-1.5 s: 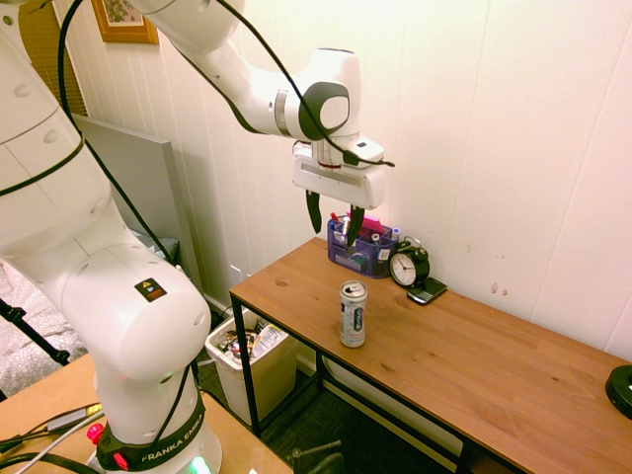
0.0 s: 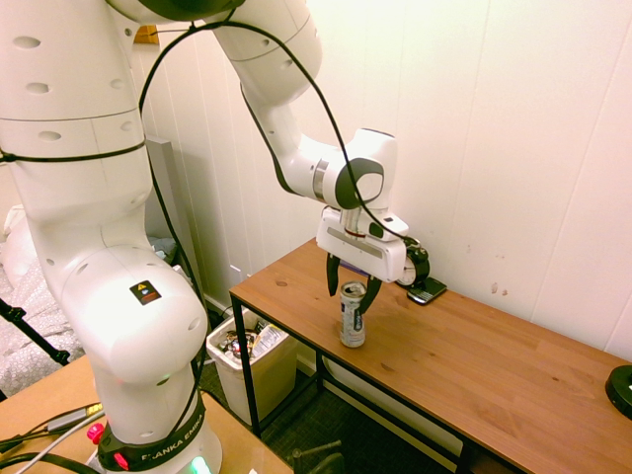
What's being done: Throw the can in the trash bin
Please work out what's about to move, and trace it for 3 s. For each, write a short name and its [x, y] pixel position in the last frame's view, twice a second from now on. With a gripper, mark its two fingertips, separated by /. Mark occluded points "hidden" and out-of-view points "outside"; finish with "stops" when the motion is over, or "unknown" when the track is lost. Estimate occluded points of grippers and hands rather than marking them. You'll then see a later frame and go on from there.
silver drink can: [353, 314] [354, 315] [353, 314] [320, 279] [256, 205] [217, 207] [217, 214]
gripper: [363, 313]/[336, 295] [375, 321]/[348, 304] [367, 319]/[350, 309] [357, 301]/[347, 295] [273, 191]/[264, 189] [225, 198]/[217, 196] [225, 222]/[218, 220]

